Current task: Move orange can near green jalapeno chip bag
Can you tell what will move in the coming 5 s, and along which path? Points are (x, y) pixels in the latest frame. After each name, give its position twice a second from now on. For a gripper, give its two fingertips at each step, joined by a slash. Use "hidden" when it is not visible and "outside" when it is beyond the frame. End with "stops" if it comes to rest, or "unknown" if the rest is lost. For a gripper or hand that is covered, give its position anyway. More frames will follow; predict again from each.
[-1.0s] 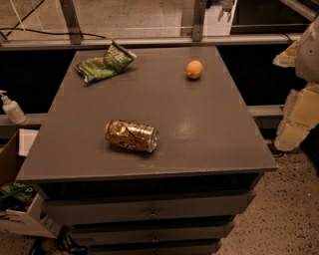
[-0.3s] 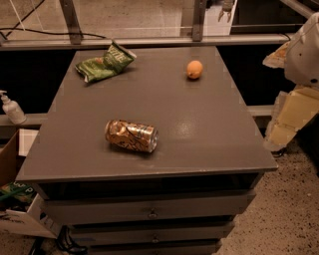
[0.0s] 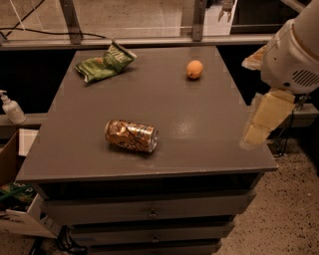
robot gripper with yellow fingers: (247, 146)/(244, 64) (207, 148)/(208, 70) (170, 156)/(172, 81) (150, 160)/(156, 88) (148, 161)/(152, 89) (144, 163)/(145, 92) (135, 165)/(137, 97) (133, 164)/(136, 102) (133, 165)/(136, 106) (133, 156)/(136, 120) (136, 148)/(138, 124)

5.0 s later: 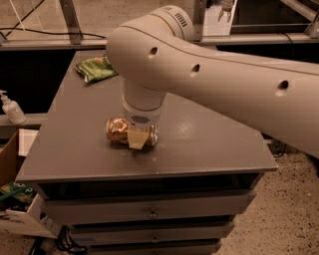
orange soda can: (132, 132) (132, 117) (131, 104) (128, 92) (130, 77) (134, 71) (134, 70) (132, 72) (130, 73) stops
robot gripper with yellow fingers: (136, 148)/(138, 124) (135, 133)/(138, 109) (133, 119)/(137, 97) (131, 107)/(134, 85) (132, 91)/(135, 71) (136, 84)/(139, 65) (136, 82)/(139, 64) (134, 83)/(137, 66) (132, 84)/(135, 67) (129, 84)/(132, 66) (127, 85)/(132, 64)

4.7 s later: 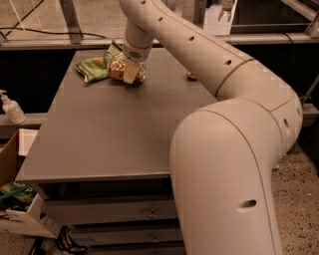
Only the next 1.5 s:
robot gripper with yellow fingers: (128, 83)/(132, 66) (127, 86)/(132, 63) (128, 88)/(135, 57) (131, 88)/(138, 52)

